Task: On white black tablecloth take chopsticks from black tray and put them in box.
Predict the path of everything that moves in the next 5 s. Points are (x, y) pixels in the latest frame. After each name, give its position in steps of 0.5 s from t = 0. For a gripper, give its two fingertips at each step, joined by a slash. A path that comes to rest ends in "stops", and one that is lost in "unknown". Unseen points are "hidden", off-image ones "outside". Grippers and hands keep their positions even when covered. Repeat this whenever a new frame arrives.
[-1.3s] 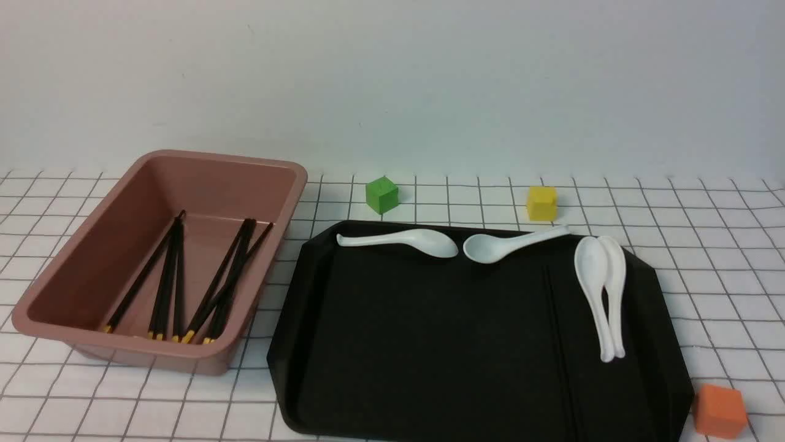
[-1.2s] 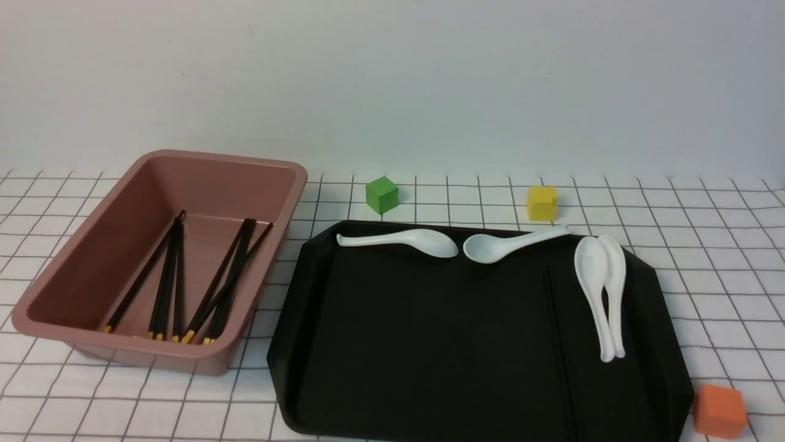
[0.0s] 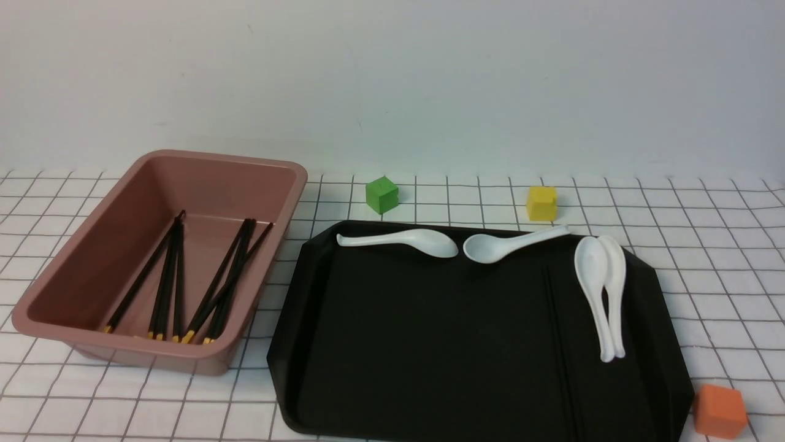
black chopstick: (557, 352) (557, 352) (557, 352) (557, 352) (557, 352) (557, 352) (570, 354) (370, 151) (177, 209) (180, 207) (183, 205)
black chopstick: (563, 352) (563, 352) (563, 352) (563, 352) (563, 352) (563, 352) (575, 354) (374, 151) (182, 209) (189, 241) (196, 272)
gold-tipped black chopstick: (228, 284) (228, 284) (228, 284) (228, 284) (228, 284) (228, 284) (228, 284) (228, 284) (228, 284) (213, 286) (198, 288)
robot's right gripper: outside outside outside (607, 371)/(608, 371) (542, 354)/(559, 355) (528, 375)/(563, 378) (547, 377)/(559, 378) (339, 176)/(352, 179) (163, 197)/(192, 199) (304, 88)/(304, 88) outside

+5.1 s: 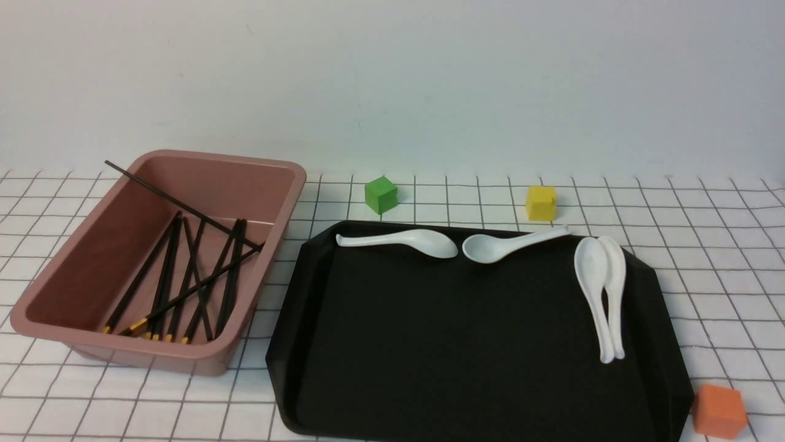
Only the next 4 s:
robot's right gripper: outside (752, 330)/(753, 328) (708, 396)/(710, 393) (753, 389)/(757, 386) outside outside stops

